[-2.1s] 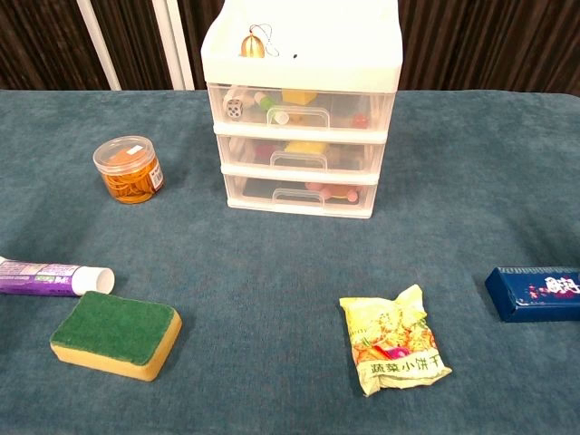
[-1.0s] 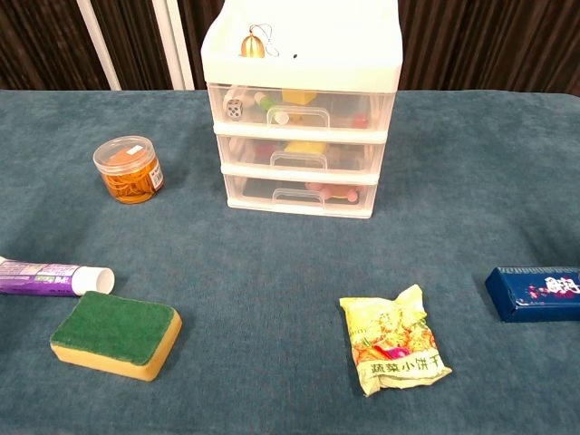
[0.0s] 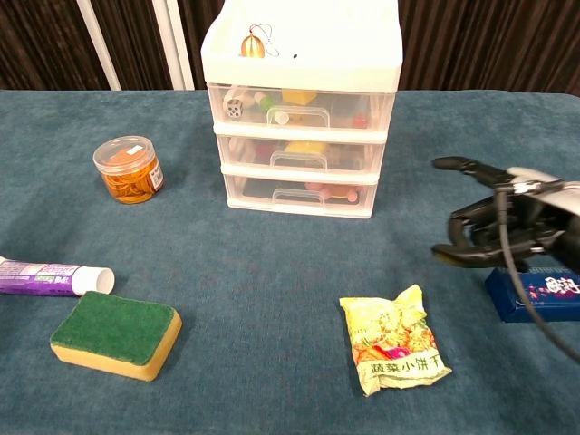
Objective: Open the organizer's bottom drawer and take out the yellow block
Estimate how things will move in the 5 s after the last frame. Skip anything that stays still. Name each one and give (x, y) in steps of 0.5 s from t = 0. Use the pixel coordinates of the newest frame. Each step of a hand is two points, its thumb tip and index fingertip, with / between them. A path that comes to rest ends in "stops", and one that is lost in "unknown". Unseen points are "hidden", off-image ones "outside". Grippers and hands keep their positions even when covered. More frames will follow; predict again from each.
clear plastic drawer: (302, 140) (302, 140) (302, 140) (302, 140) (302, 140) (300, 140) (299, 140) (295, 140) (291, 143) (288, 149) (284, 155)
yellow block in clear wrapper: (305, 149) (305, 149) (305, 149) (305, 149) (305, 149) (304, 148) (302, 148) (298, 149) (295, 152) (291, 158) (287, 166)
black five-fingered robot hand: (434, 163)/(433, 250) (348, 174)/(347, 236) (307, 166)/(299, 221) (288, 168)/(276, 216) (280, 165)/(268, 211) (272, 165)/(260, 212) (269, 167)/(256, 212) (265, 167)/(251, 211) (260, 169)/(247, 215) (254, 176)/(242, 223) (247, 184)/(237, 234)

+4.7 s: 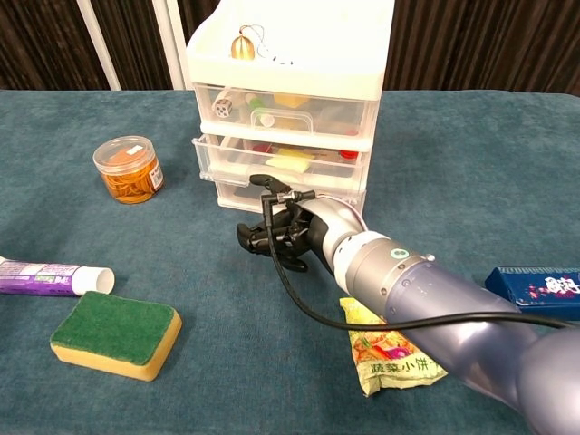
clear plastic drawer: (286, 151) (282, 158) (279, 164) (276, 168) (276, 168) (276, 168) (276, 168) (276, 169) (274, 173) stops
yellow block in clear wrapper: (290, 161) (285, 169) (281, 176) (280, 179) (280, 179) (280, 179) (280, 179) (279, 181) (276, 185) stops
black five-fingered robot hand: (251, 179)/(240, 227) (244, 187)/(235, 239) (236, 195)/(230, 249) (230, 194)/(227, 251) (232, 173)/(231, 235) (239, 159)/(241, 223) (237, 166)/(241, 226) (229, 175)/(235, 227) (216, 185)/(227, 227) (209, 182)/(223, 220) (217, 171)/(227, 211)

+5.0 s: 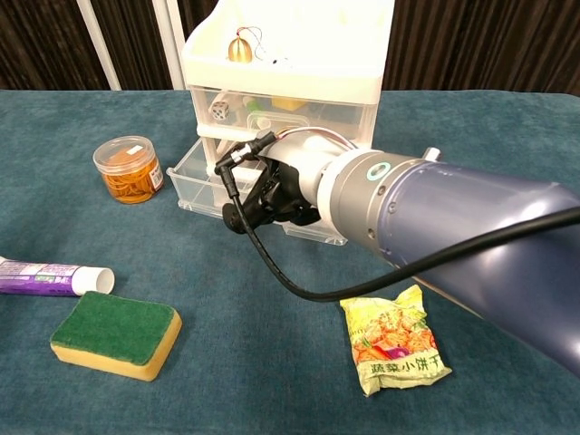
clear plastic drawer: (273, 175) (272, 177) (272, 180) (272, 186) (271, 192) stops
yellow block in clear wrapper: (275, 187) (274, 188) (274, 192) (274, 199) (273, 204) stops
black five-fingered robot hand: (217, 171)/(227, 211) (224, 179)/(234, 222) (227, 190)/(238, 233) (224, 202)/(241, 242) (223, 210)/(242, 247) (232, 191)/(246, 229) (258, 164)/(269, 212) (281, 147)/(290, 202) (275, 170)/(282, 214) (273, 179)/(280, 220) (273, 185)/(280, 221)

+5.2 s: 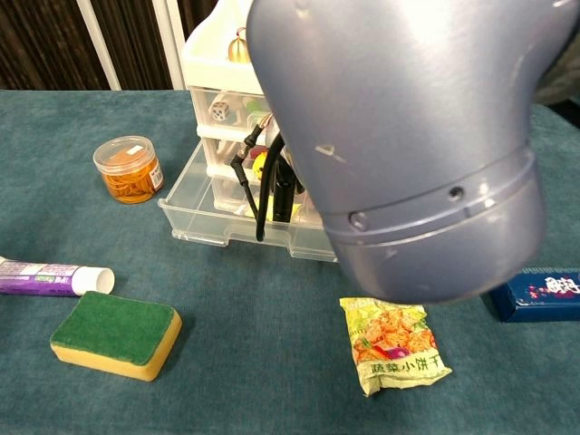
yellow block in clear wrapper: (273, 208) (273, 209) (273, 209) (274, 213) (273, 209) (269, 199) (278, 158) (405, 156) (469, 197) (464, 214) (458, 235)
black five-fingered robot hand: (274, 187)/(280, 221) (273, 188)/(278, 221) (269, 190)/(273, 220) (268, 194)/(272, 222) (266, 191)/(271, 219) (264, 179)/(269, 208) (275, 135)/(275, 167) (398, 132)/(404, 166) (463, 177)/(468, 205) (459, 192)/(464, 219) (462, 183)/(476, 222)

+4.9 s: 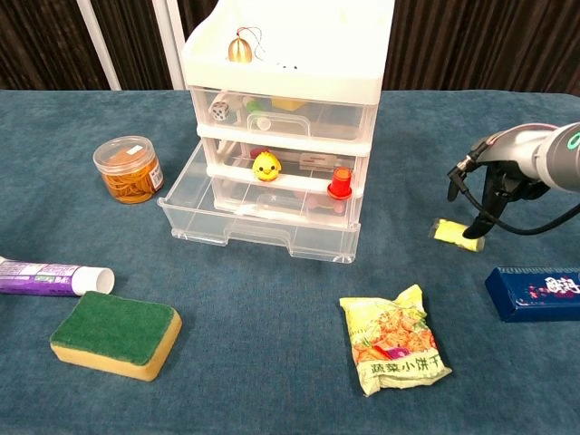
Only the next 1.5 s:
black five-fingered robot hand: (451, 198)/(466, 236) (507, 123)/(519, 165) outside outside

